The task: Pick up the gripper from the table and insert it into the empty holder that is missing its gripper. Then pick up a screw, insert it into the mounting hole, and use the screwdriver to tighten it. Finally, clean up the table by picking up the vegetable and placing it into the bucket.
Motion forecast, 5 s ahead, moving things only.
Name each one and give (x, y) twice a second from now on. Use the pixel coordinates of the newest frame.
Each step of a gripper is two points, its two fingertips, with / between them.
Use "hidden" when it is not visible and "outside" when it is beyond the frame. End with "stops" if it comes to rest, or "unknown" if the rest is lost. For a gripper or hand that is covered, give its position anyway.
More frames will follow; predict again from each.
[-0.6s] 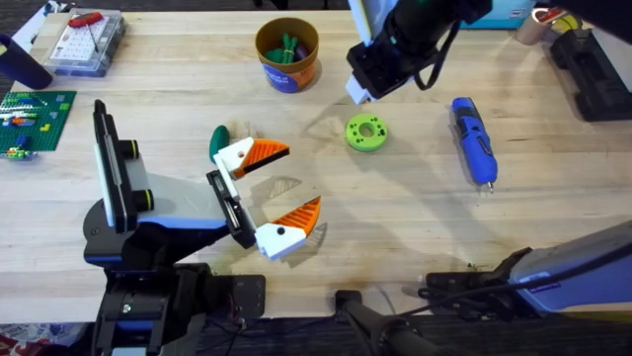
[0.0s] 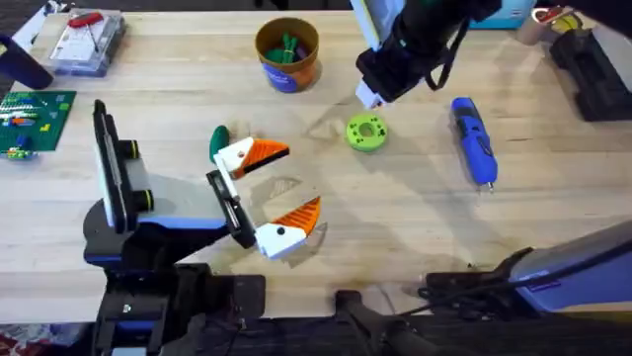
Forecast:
robot's right gripper: (377, 104)/(377, 104) (398, 99)/(398, 99) (380, 111)/(422, 85) (390, 123)/(432, 101) (383, 130)/(418, 114) (380, 133)/(406, 123) (380, 135)/(399, 128) (383, 135)/(395, 131) (383, 134)/(393, 130) (386, 132)/(386, 132) (386, 132)/(386, 132)

